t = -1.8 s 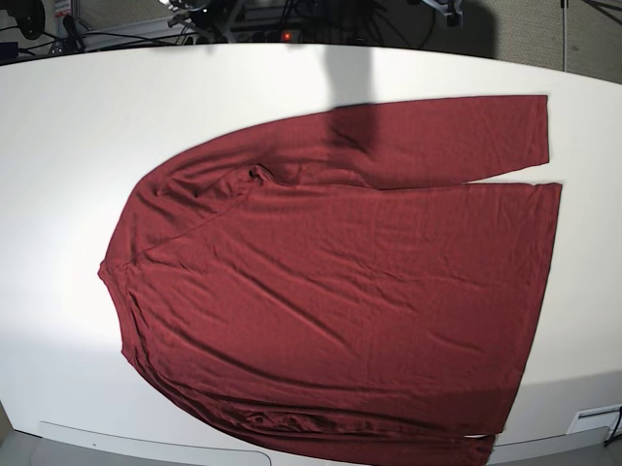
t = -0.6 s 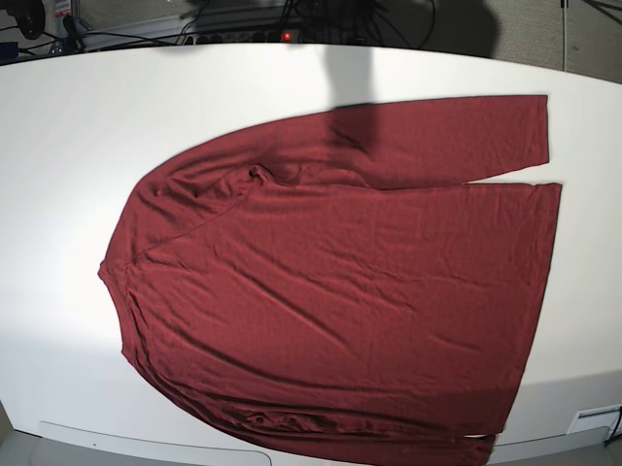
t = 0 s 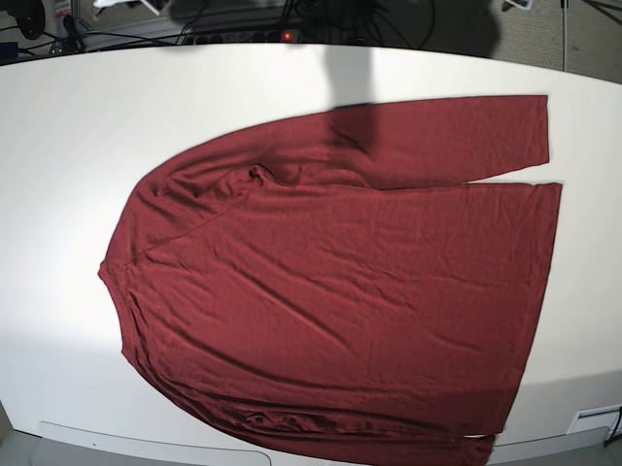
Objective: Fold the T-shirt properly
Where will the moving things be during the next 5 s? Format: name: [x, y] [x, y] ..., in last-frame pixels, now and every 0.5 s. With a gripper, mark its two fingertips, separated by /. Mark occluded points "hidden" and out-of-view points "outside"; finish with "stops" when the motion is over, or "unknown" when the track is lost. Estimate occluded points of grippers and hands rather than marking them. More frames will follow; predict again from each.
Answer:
robot's left gripper: [495, 3]/outside [534, 80]/[519, 66] [539, 96]/[525, 80] [541, 91]/[530, 74] [520, 108]/[510, 90] [528, 114]/[518, 97] [522, 100]/[521, 99] [511, 84]/[511, 84] stops
robot's right gripper: outside [156, 38]/[144, 54] [155, 38]/[143, 54] [152, 43]/[139, 59] [151, 44]/[138, 60] [150, 45]/[137, 61] [151, 45]/[138, 61] [172, 64]/[151, 94] [222, 84]/[215, 115] [215, 112]/[212, 141] [215, 127]/[214, 142]

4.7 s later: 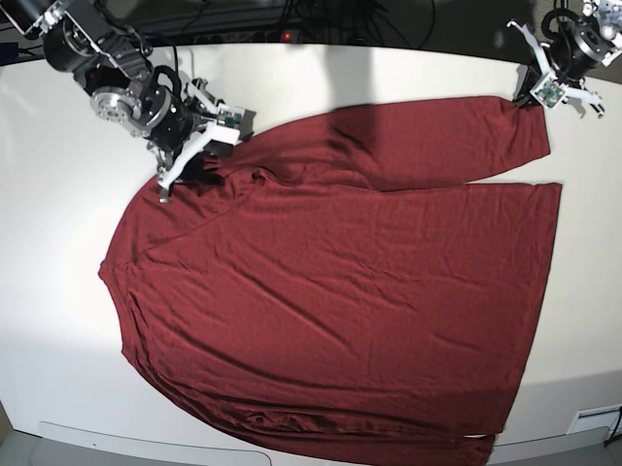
dark red long-sleeved T-shirt: [344, 281] [344, 281] [343, 284] [342, 296] [340, 308] stops
robot's left gripper: [508, 83]/[507, 82] [507, 84]/[506, 83] [516, 132]/[516, 132] [542, 197]/[541, 196] [548, 225]/[548, 225] [530, 240]/[529, 240] [553, 238]/[534, 229] [560, 206]/[545, 192] [538, 183]/[531, 163] [559, 187]/[553, 168] [540, 178]/[535, 155]
robot's right gripper: [216, 124]/[213, 153] [217, 133]/[217, 135] [224, 169]/[223, 170] [223, 206]/[223, 208] [227, 252]/[226, 253] [223, 264]/[223, 265] [238, 255]/[221, 275] [237, 246]/[221, 267] [235, 244]/[219, 265] [246, 244]/[230, 265] [248, 244]/[232, 265]

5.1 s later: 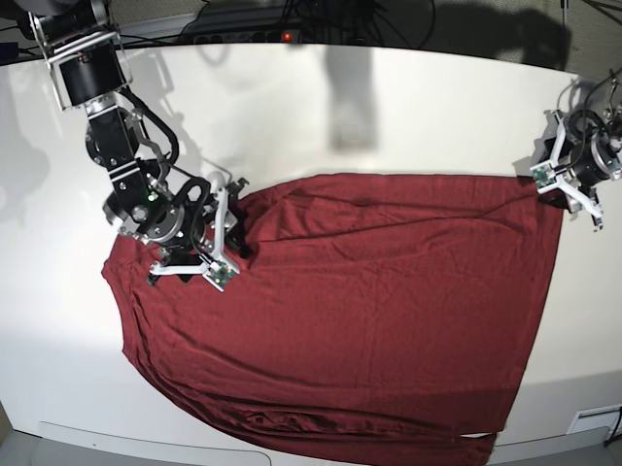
dark red long-sleeved T-shirt: [342, 307] [342, 307] [342, 307] [341, 308] [341, 308] [340, 309] [340, 311] [340, 322] [340, 332] [339, 340] [338, 345]
robot's left gripper: [542, 177]/[536, 155] [558, 188]/[552, 166] [547, 190]/[540, 171] [538, 175]/[538, 173] [536, 177]/[535, 175] [528, 184]/[527, 182] [528, 183]/[527, 182] [506, 184]/[505, 182] [539, 232]/[538, 231] [562, 273]/[561, 273] [580, 307]/[578, 307]
robot's right gripper: [248, 244]/[231, 265] [250, 244]/[233, 265] [249, 244]/[233, 264] [230, 237]/[215, 259] [174, 197]/[154, 230] [169, 178]/[157, 214] [174, 190]/[169, 206] [170, 230]/[170, 231] [157, 259]/[156, 260] [180, 291]/[179, 292] [173, 293]/[172, 294]

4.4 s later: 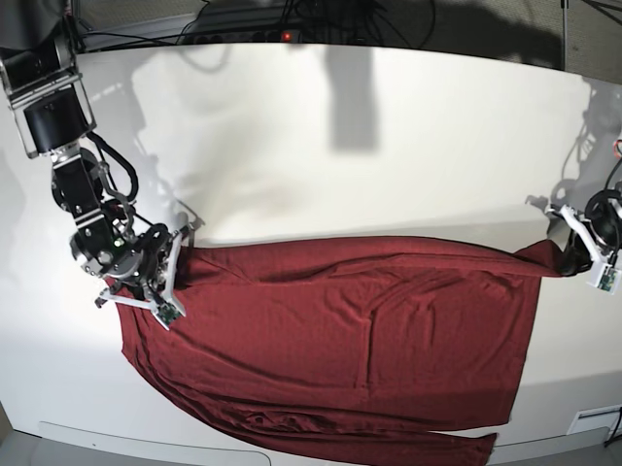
robot's left gripper: [559, 269]/[557, 269] [572, 307]/[570, 306] [544, 282]/[542, 281] [548, 310]/[547, 309] [566, 312]/[549, 306] [539, 303]/[539, 303] [506, 283]/[505, 283] [502, 251]/[502, 251] [509, 205]/[509, 205] [519, 280]/[519, 280] [500, 245]/[500, 245]
robot's right gripper: [178, 283]/[177, 284] [171, 293]/[171, 294] [167, 305]/[166, 306] [150, 307]/[149, 308] [140, 337]/[120, 346] [162, 331]/[162, 331] [165, 298]/[165, 298] [170, 259]/[170, 260] [169, 215]/[169, 215] [168, 218]/[168, 218] [168, 212]/[168, 212]

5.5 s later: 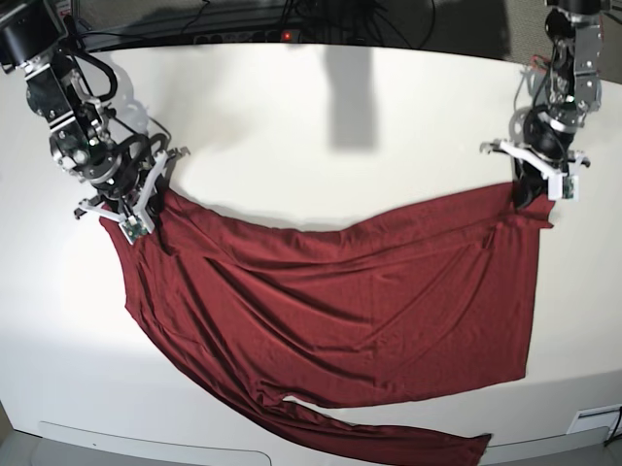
dark red long-sleeved T-shirt: [329, 311] [316, 242] [310, 217] [306, 203] [305, 196] stops
robot's left gripper: [503, 186]/[503, 186] [512, 125]/[511, 125] [505, 79]/[505, 79] [541, 129]/[541, 129] [553, 179]/[542, 175] [555, 195]/[540, 191] [556, 202]/[541, 198] [542, 256]/[530, 257] [517, 291]/[506, 291] [487, 289]/[476, 289] [494, 290]/[493, 291]
robot's right gripper: [172, 175]/[172, 175] [130, 112]/[130, 112] [116, 66]/[116, 66] [116, 86]/[116, 86] [121, 109]/[114, 114] [137, 82]/[122, 93] [81, 167]/[64, 174] [113, 203]/[96, 210] [117, 189]/[101, 196] [117, 189]/[101, 196] [111, 243]/[95, 249]

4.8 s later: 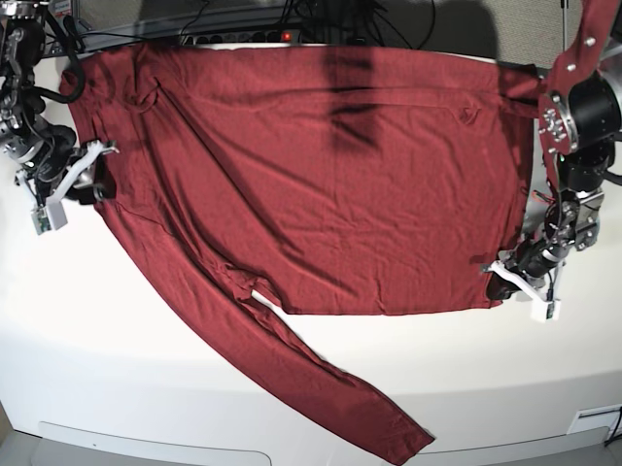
dark red long-sleeved T-shirt: [303, 194] [303, 194] [303, 194] [303, 194] [304, 194] [303, 194] [301, 194] [300, 193] [297, 182] [295, 175] [293, 170]
robot's left gripper: [485, 290]/[484, 290] [490, 290]/[489, 290] [490, 290]/[489, 290] [490, 289]/[489, 289] [491, 291]/[490, 291] [491, 287]/[490, 287] [489, 294]/[488, 294] [495, 288]/[494, 288] [517, 266]/[516, 266] [512, 226]/[511, 226] [518, 216]/[517, 216]
robot's right gripper: [117, 206]/[101, 212] [141, 289]/[126, 294] [168, 330]/[154, 335] [187, 312]/[173, 319] [190, 286]/[177, 293] [185, 289]/[184, 290] [162, 313]/[161, 313] [165, 305]/[165, 305] [145, 264]/[144, 264] [88, 220]/[88, 220] [72, 201]/[71, 202]

